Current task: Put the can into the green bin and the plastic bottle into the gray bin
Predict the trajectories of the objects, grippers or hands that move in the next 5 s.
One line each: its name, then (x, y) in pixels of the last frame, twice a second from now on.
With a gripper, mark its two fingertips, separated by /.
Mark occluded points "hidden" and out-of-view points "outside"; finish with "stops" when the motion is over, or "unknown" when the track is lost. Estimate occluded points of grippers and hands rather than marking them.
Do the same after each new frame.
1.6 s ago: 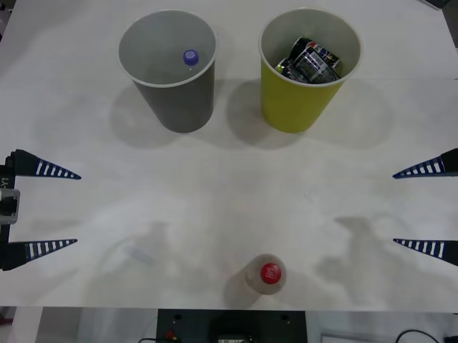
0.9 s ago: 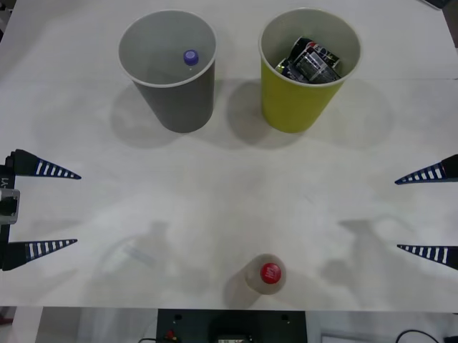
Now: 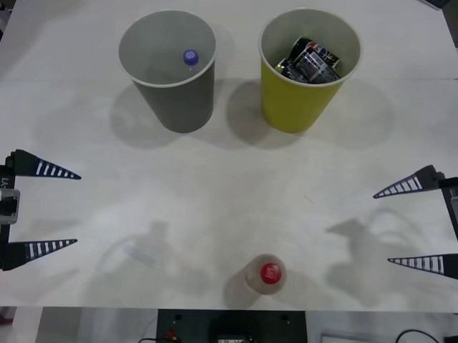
clear plastic bottle with red cap: (266, 274) (266, 274) (266, 274) (266, 274) (266, 274) (266, 274) (267, 273) (270, 268) (281, 255) (288, 236) (284, 216)
robot's right gripper: (392, 257)/(377, 199) (372, 269)/(357, 212) (354, 282)/(340, 225) (326, 288)/(315, 231) (291, 294)/(284, 238) (262, 302)/(257, 246) (255, 292)/(253, 257) (255, 281)/(254, 268) (270, 267)/(268, 255) (280, 248)/(279, 236) (273, 227)/(275, 216)

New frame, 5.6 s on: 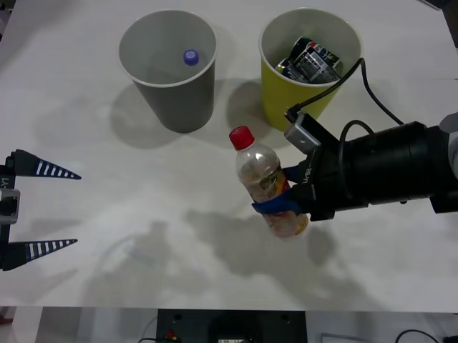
clear plastic bottle with red cap: (269, 184) (254, 137) (225, 88) (194, 39) (177, 25) (163, 20) (165, 39) (172, 68) stops
robot's right gripper: (256, 196)/(261, 186) (241, 150)/(246, 140) (218, 89)/(224, 81) (178, 37)/(186, 30) (149, 18)/(158, 12) (140, 16)/(151, 9) (127, 25)/outside (178, 14)/outside (247, 40)/(268, 9) (298, 97)/(306, 51) (350, 150)/(346, 94)

